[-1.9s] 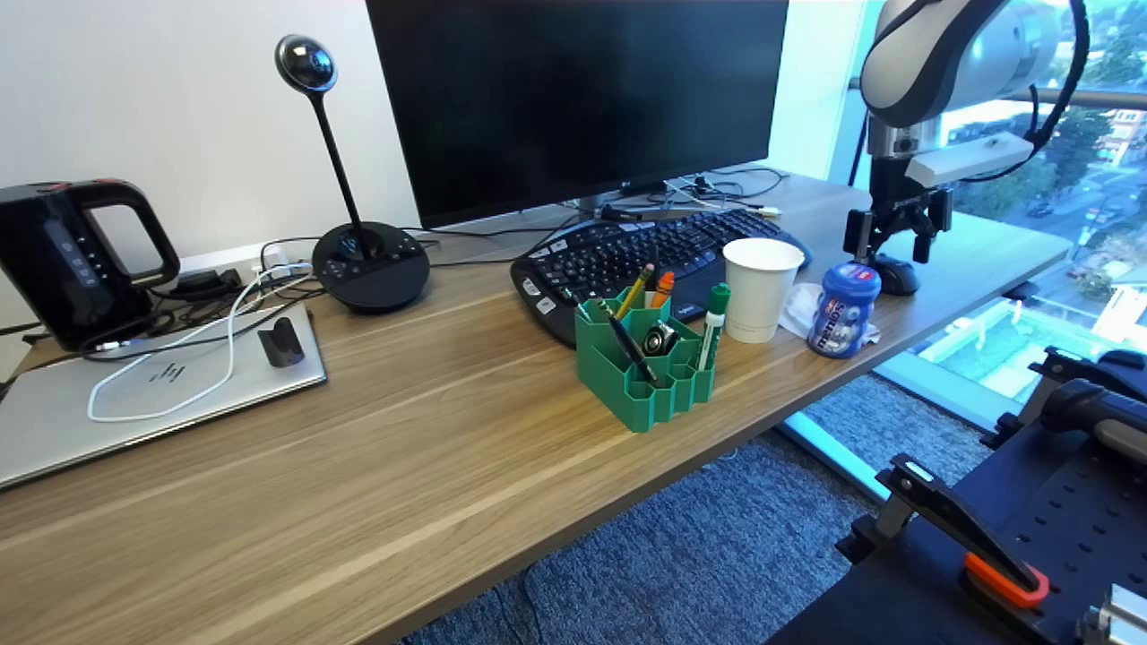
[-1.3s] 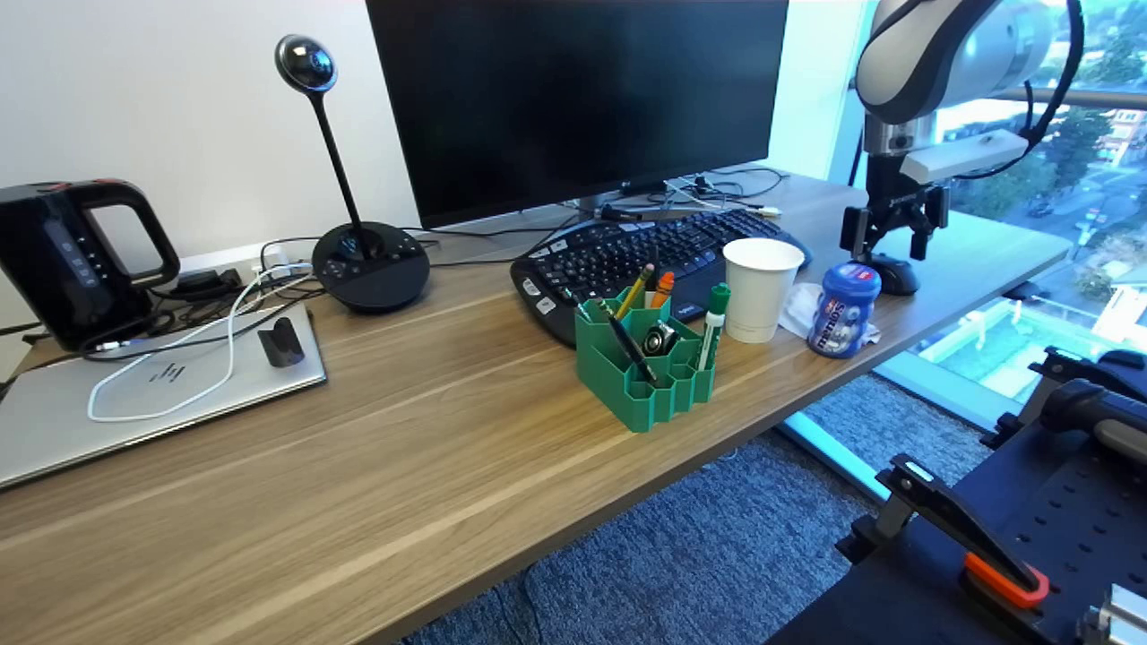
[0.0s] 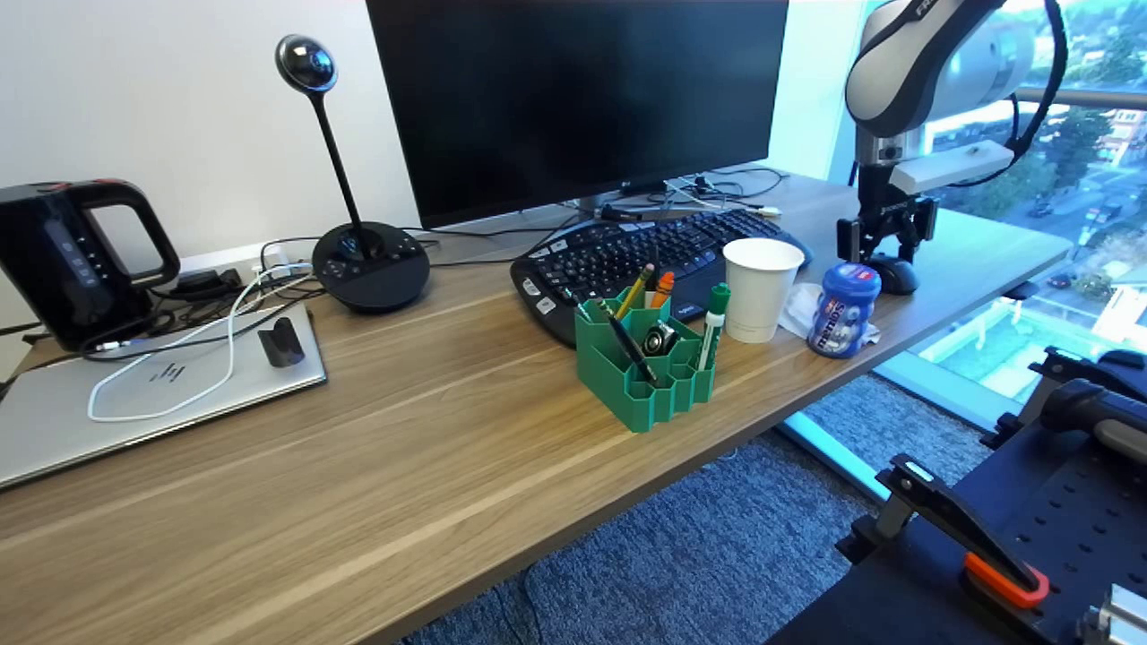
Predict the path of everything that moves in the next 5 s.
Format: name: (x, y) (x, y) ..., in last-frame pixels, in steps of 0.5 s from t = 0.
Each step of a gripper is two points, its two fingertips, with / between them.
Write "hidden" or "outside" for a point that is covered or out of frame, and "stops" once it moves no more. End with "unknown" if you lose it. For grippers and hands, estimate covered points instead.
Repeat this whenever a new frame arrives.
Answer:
black computer mouse: (889, 274) (889, 274) (889, 273) (891, 265) (895, 245) (900, 226) (887, 231) (878, 243) (871, 253) (866, 260) (862, 266)
gripper: (901, 271)/(861, 284) (900, 271)/(861, 283) (901, 270)/(861, 283) (902, 264)/(862, 277) (912, 241)/(871, 254) (917, 224)/(877, 238) (902, 228)/(864, 244) (890, 237)/(854, 255) (879, 247)/(848, 267) (868, 254)/(842, 275) (864, 259)/(840, 282)

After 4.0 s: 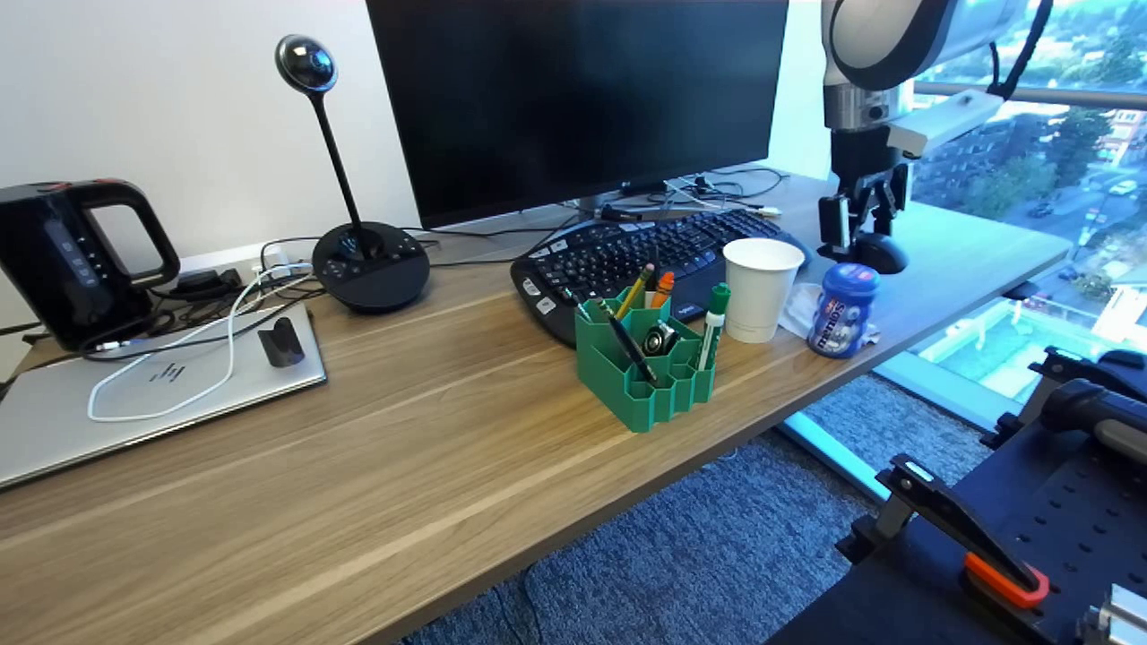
black computer mouse: (871, 253) (866, 260) (862, 266) (861, 268) (866, 271) (880, 279) (890, 293) stops
gripper: (879, 247)/(848, 267) (868, 254)/(842, 275) (864, 259)/(840, 282) (864, 262)/(841, 285) (867, 264)/(844, 287) (883, 270)/(859, 294) (898, 288)/(873, 312) (896, 286)/(871, 311) (899, 281)/(867, 310) (896, 278)/(862, 307) (906, 254)/(868, 281)

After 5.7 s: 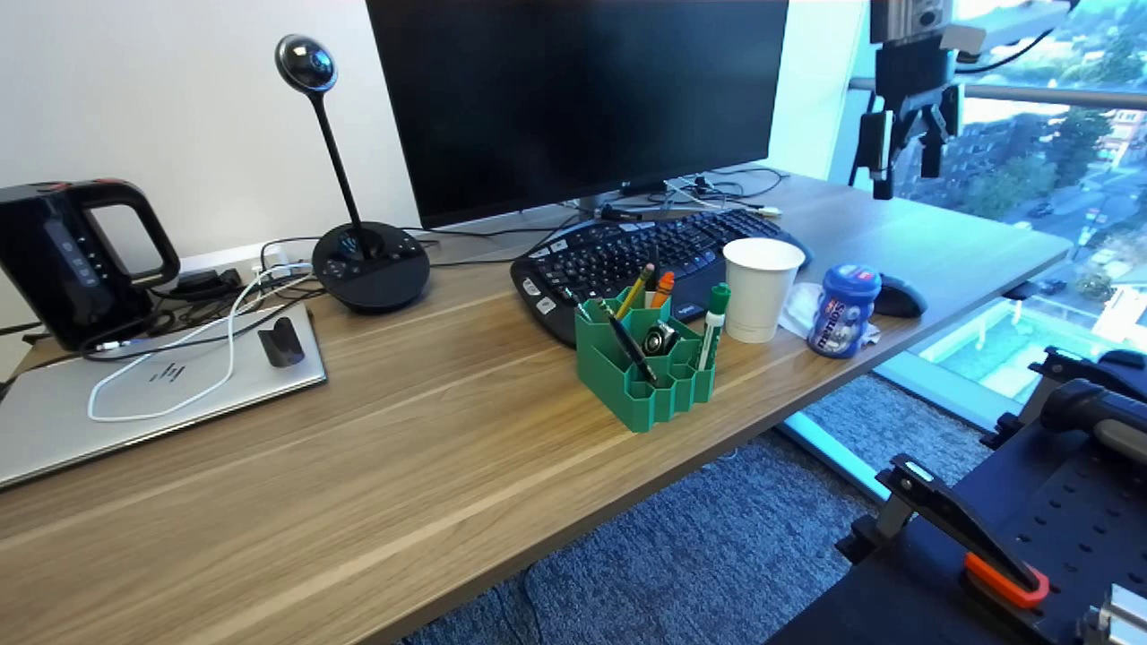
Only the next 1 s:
gripper: (927, 180)/(884, 201) (958, 115)/(915, 129) (965, 111)/(923, 125)

